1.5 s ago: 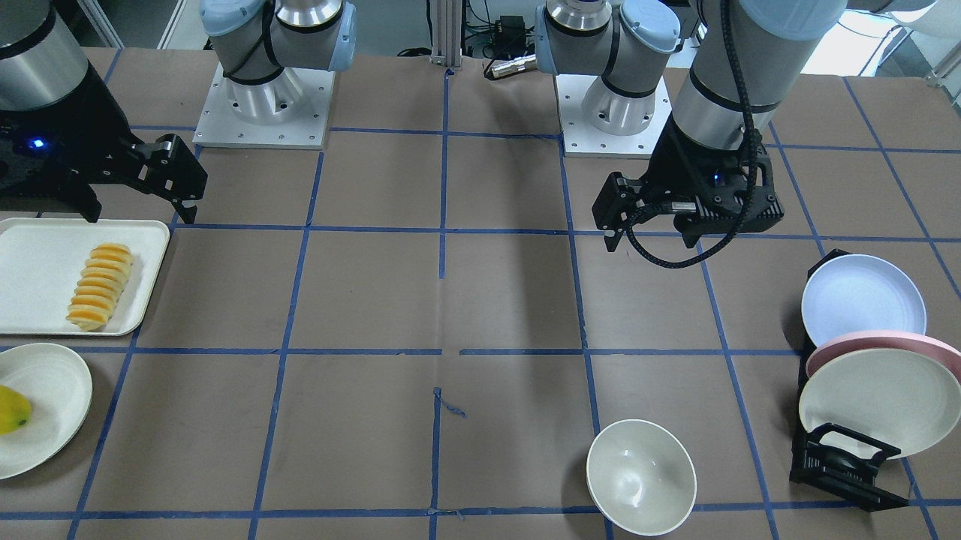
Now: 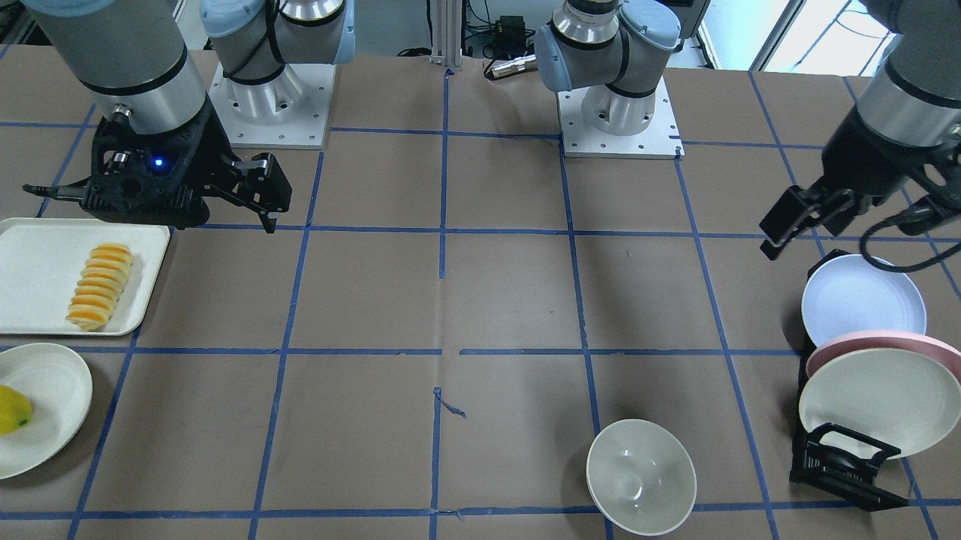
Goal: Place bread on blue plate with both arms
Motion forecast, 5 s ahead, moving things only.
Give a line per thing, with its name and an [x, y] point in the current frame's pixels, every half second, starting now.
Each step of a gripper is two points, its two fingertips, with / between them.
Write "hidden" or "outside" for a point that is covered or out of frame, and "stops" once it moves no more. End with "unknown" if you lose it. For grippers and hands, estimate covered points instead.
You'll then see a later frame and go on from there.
ridged yellow bread: [99, 287] [99, 287] [99, 287] [99, 287] [99, 287] [99, 287] [99, 287] [99, 287] [94, 285] [85, 286] [75, 290]
light blue plate: [863, 303] [863, 303] [863, 303] [863, 303] [865, 303] [867, 303] [868, 302] [870, 301] [878, 291] [845, 278] [763, 271]
robot's left gripper: [823, 234]/[765, 255] [911, 221]/[874, 259] [935, 230]/[913, 271] [922, 244]/[903, 282] [913, 258]/[899, 286] [896, 269]/[892, 278] [898, 274]/[898, 274] [902, 271]/[902, 271] [908, 260]/[908, 260] [940, 212]/[940, 212] [917, 169]/[917, 169]
robot's right gripper: [270, 227]/[190, 224] [268, 229]/[187, 226] [259, 222]/[177, 219] [254, 224]/[172, 221] [166, 267]/[90, 265] [97, 301]/[33, 299] [119, 293]/[63, 293] [127, 291]/[73, 292] [116, 290]/[81, 293] [84, 289]/[75, 290] [59, 291]/[50, 292]

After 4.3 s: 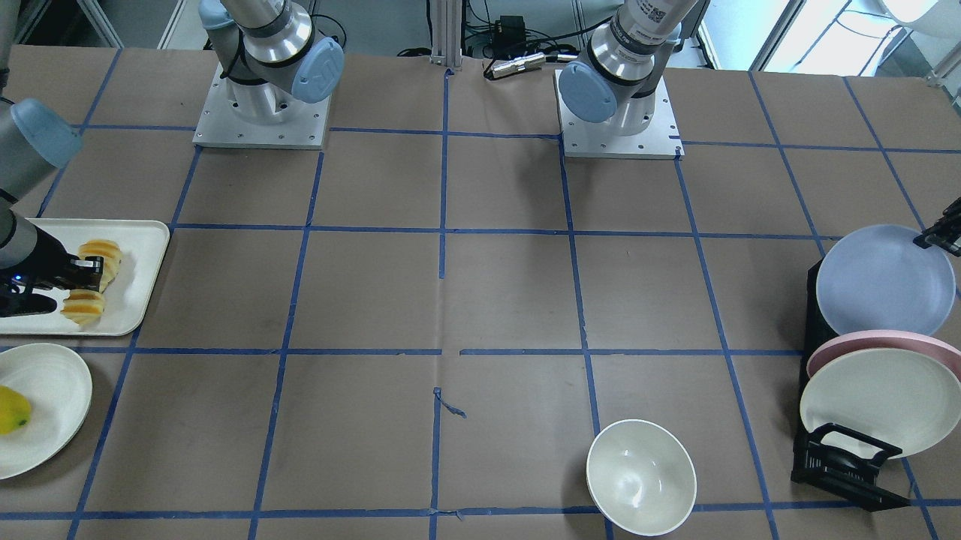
ridged yellow bread: [90, 283] [80, 288] [69, 292] [59, 297] [141, 310] [216, 319] [284, 322] [348, 322] [412, 321] [441, 324] [430, 329]
light blue plate: [884, 282] [802, 275] [720, 267] [637, 260] [525, 299] [475, 324] [453, 335] [449, 337] stops
robot's left gripper: [920, 243]/[920, 243] [946, 177]/[946, 177] [864, 182]/[864, 182] [715, 239]/[715, 239] [586, 290]/[586, 290] [533, 316]/[533, 316] [503, 334]/[503, 334] [508, 343]/[498, 342] [554, 328]/[501, 327] [619, 253]/[553, 256] [640, 222]/[571, 226]
robot's right gripper: [98, 288]/[83, 290] [72, 291]/[63, 292] [45, 293]/[38, 294] [59, 307]/[51, 307] [144, 320]/[137, 319] [230, 325]/[223, 324] [296, 337]/[290, 336] [367, 341]/[361, 340] [433, 337]/[427, 336] [455, 331]/[428, 329] [432, 349]/[376, 341]

